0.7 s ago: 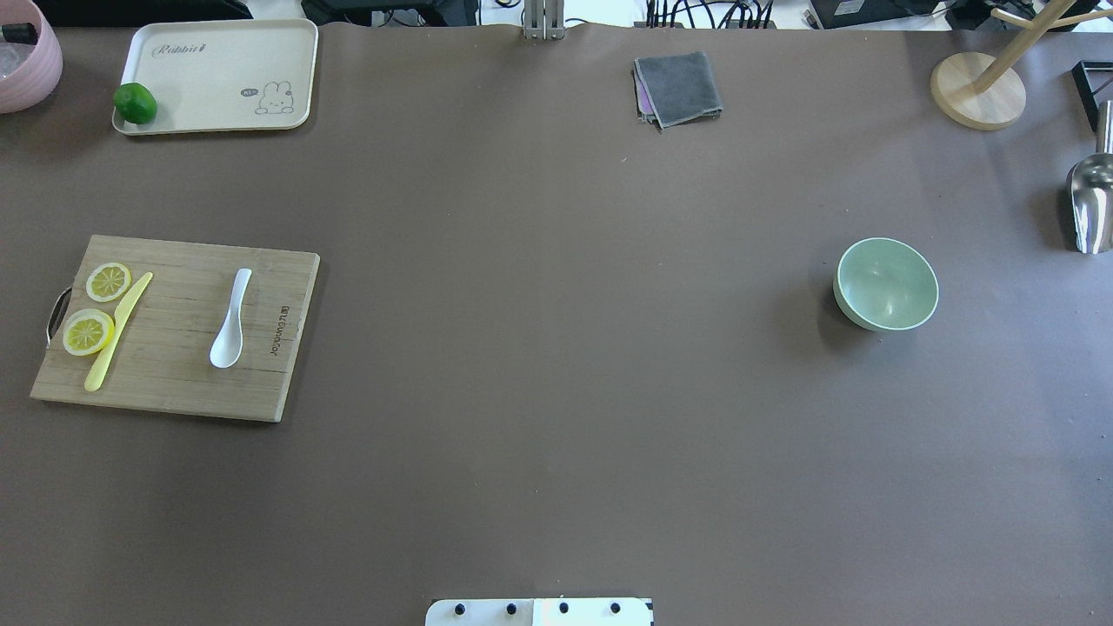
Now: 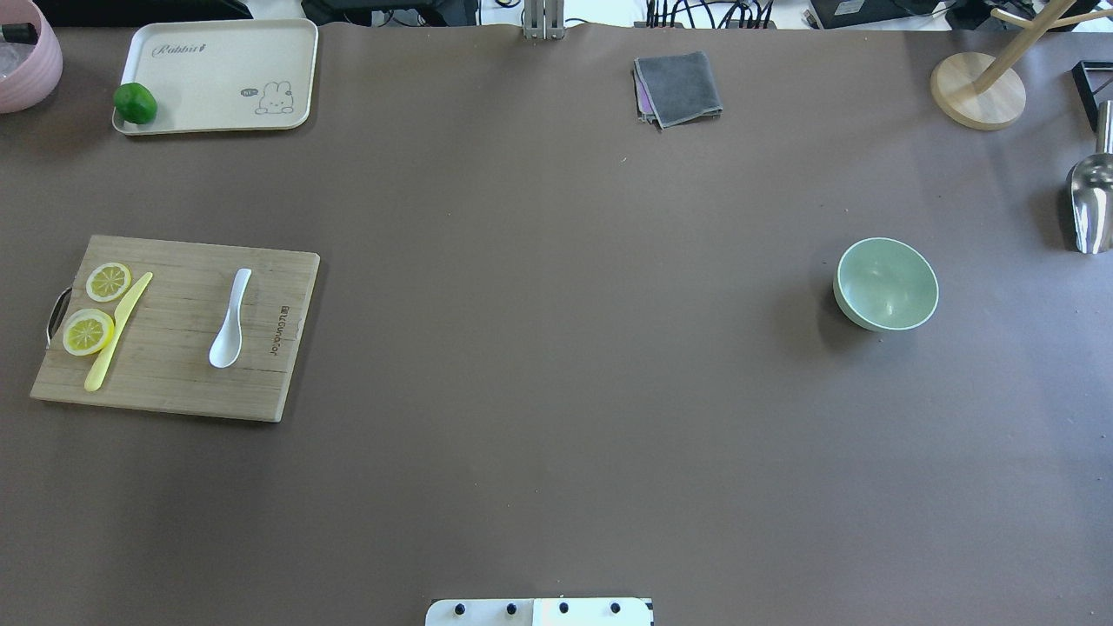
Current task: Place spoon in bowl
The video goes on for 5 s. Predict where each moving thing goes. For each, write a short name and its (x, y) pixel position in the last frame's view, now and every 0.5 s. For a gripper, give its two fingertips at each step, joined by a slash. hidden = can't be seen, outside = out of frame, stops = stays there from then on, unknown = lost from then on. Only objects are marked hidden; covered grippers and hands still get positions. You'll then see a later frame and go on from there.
light green bowl: (885, 285) (885, 285) (885, 285) (885, 285) (885, 285) (885, 285) (885, 285) (885, 285) (857, 276) (818, 263) (654, 268)
robot's left gripper: outside outside outside outside outside outside/(9, 217) (111, 236)/(175, 237) (168, 256)/(231, 252) (170, 259)/(233, 255) (179, 274)/(239, 271) (210, 299)/(252, 300)
robot's right gripper: outside outside outside outside outside (1025, 198)/(1080, 176) (883, 235)/(937, 222) (866, 252)/(919, 240) (887, 263)/(925, 255) (867, 255)/(872, 254) (695, 268)/(697, 268)

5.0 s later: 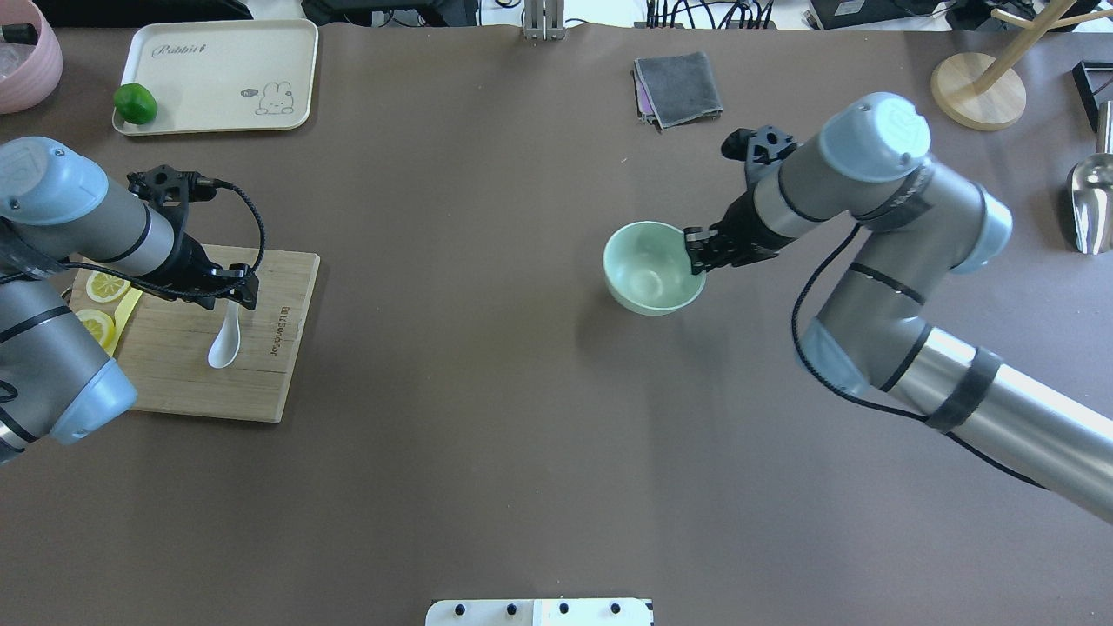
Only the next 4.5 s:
white ceramic spoon: (230, 323) (301, 314) (373, 304) (480, 326) (498, 330) stops
light green bowl: (654, 268) (580, 302) (506, 337) (490, 346) stops
robot's left gripper: (210, 299)/(252, 300) (240, 300)/(251, 301) (371, 281)/(382, 280) (478, 321)/(497, 317) (370, 305)/(432, 300) (119, 272)/(181, 287) outside/(14, 282) outside outside outside
robot's right gripper: (695, 268)/(697, 268) (558, 318)/(561, 319) (547, 330)/(582, 332) (695, 281)/(754, 281) (870, 243)/(926, 238) (1047, 225)/(1106, 208) outside outside outside outside

